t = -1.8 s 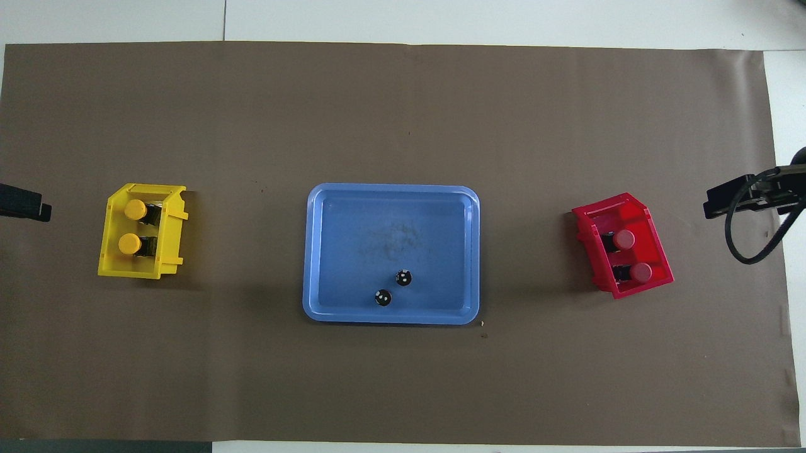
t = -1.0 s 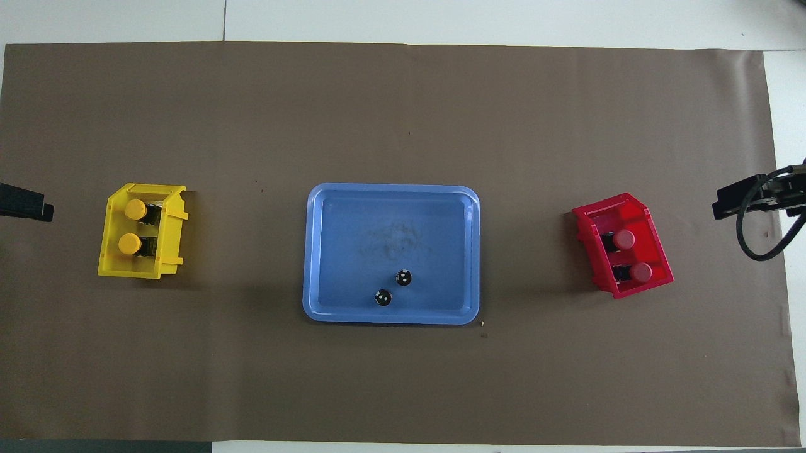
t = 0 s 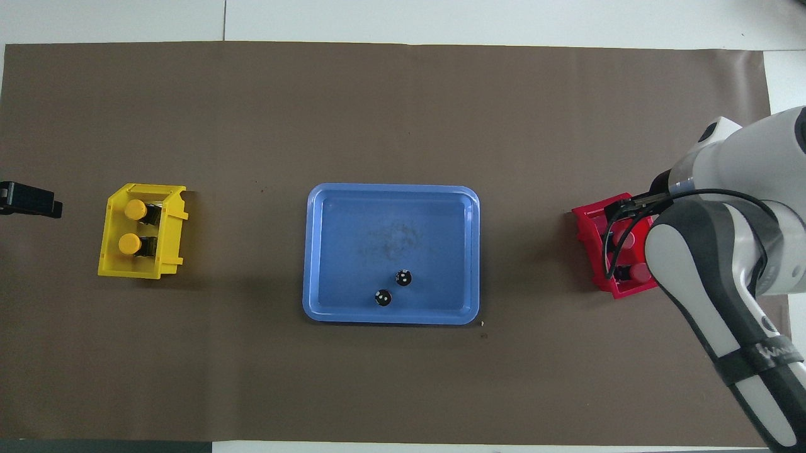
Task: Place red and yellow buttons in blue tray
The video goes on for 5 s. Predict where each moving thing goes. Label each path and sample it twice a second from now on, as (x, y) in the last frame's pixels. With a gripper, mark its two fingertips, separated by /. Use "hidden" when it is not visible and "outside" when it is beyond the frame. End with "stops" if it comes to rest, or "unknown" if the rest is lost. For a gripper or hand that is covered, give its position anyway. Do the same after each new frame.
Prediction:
yellow push button: (142, 211) (142, 211) (142, 211) (142, 211) (142, 211) (142, 211) (142, 212) (126, 216) (118, 215) (163, 207) (256, 204)
red push button: (618, 240) (618, 240) (618, 240) (618, 240) (618, 240) (623, 236) (632, 221) (507, 215) (429, 211) hidden hidden
robot's left gripper: (52, 209)/outside (86, 212)/(36, 212) (115, 203)/(70, 203) (155, 196)/(116, 195) (153, 194)/(115, 194) (151, 200)/(116, 200) (149, 202)/(119, 202) (146, 206)/(126, 206) (90, 199)/(65, 199) (174, 190)/(149, 191) (256, 184)/(234, 188)
robot's right gripper: (648, 209)/(611, 216) (643, 217)/(612, 227) (637, 222)/(608, 231) (636, 229)/(608, 237) (636, 233)/(611, 241) (633, 234)/(614, 240) (660, 212)/(638, 219) (550, 184)/(525, 189) (419, 211)/(396, 211) (410, 213)/(389, 213) (419, 226)/(398, 226)

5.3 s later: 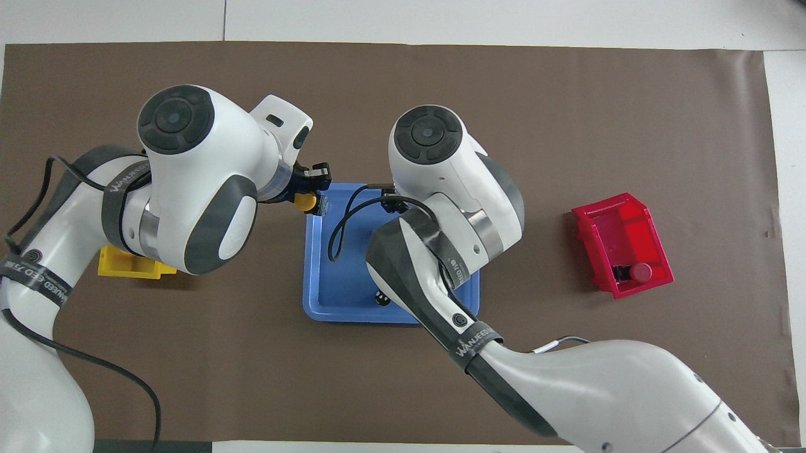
yellow push button: (311, 203) (359, 217) stops
red push button: (633, 272) (633, 272) (633, 272) (633, 272) (633, 272) (633, 272) (633, 272) (643, 266) (603, 244) (508, 229) (456, 233)
robot's left gripper: (313, 189)/(292, 194) (364, 204)/(345, 209) (366, 206)/(347, 211) (364, 205)/(345, 210) (366, 204)/(343, 211) (373, 192)/(346, 202) (294, 177)/(241, 190) (104, 187)/(39, 190) (92, 195)/(30, 200) (129, 216)/(81, 217) (121, 224)/(84, 224)
robot's right gripper: (444, 214)/(407, 212) (634, 191)/(592, 197) (656, 237)/(625, 246) (641, 248)/(613, 258) (642, 253)/(617, 263) (653, 263)/(628, 273) (651, 270)/(628, 279) (655, 269)/(636, 277) (659, 237)/(638, 246) (509, 230)/(487, 232) (472, 227)/(451, 228)

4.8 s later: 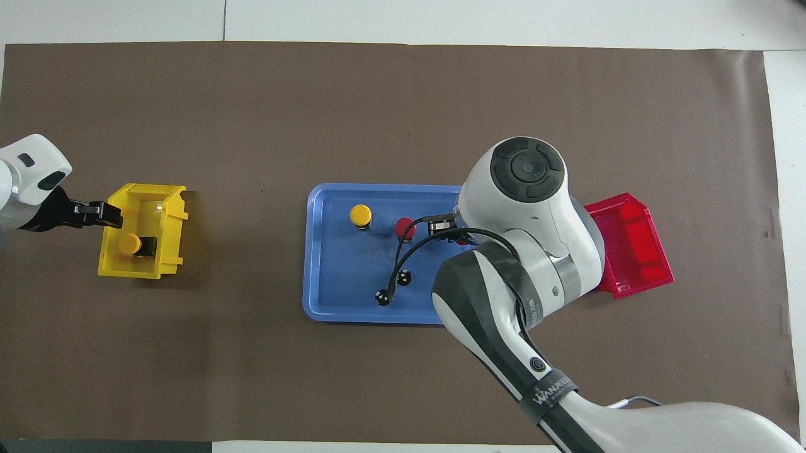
yellow push button: (137, 245) (137, 245) (137, 245) (137, 245) (137, 245) (137, 244) (122, 230) (238, 220) (290, 210) (314, 216) (323, 216)
robot's left gripper: (116, 222)/(79, 222) (128, 229)/(91, 229) (134, 235)/(103, 235) (138, 238)/(109, 238) (141, 243)/(112, 243) (138, 243)/(117, 243) (115, 227)/(90, 227) (253, 212)/(228, 215) (295, 204)/(273, 207) (324, 212)/(302, 213) (336, 210)/(316, 211)
robot's right gripper: (473, 234)/(452, 235) (465, 230)/(445, 231) (474, 228)/(437, 229) (563, 187)/(509, 185) (773, 177)/(701, 175) outside/(773, 197) outside/(762, 209) (796, 202)/(728, 207) (803, 201)/(734, 207) stops

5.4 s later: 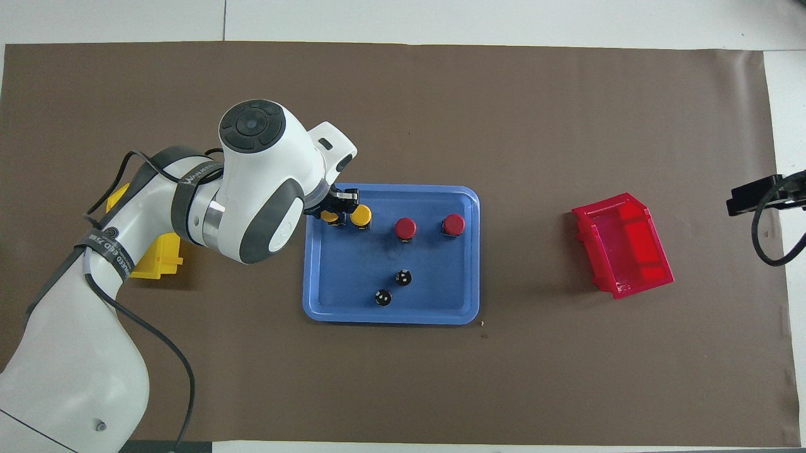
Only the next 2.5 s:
robot's left gripper: (340, 211)/(319, 211) (340, 210)/(319, 211) (341, 209)/(316, 211) (333, 201)/(306, 203) (272, 181)/(214, 191) (108, 182)/(42, 191)

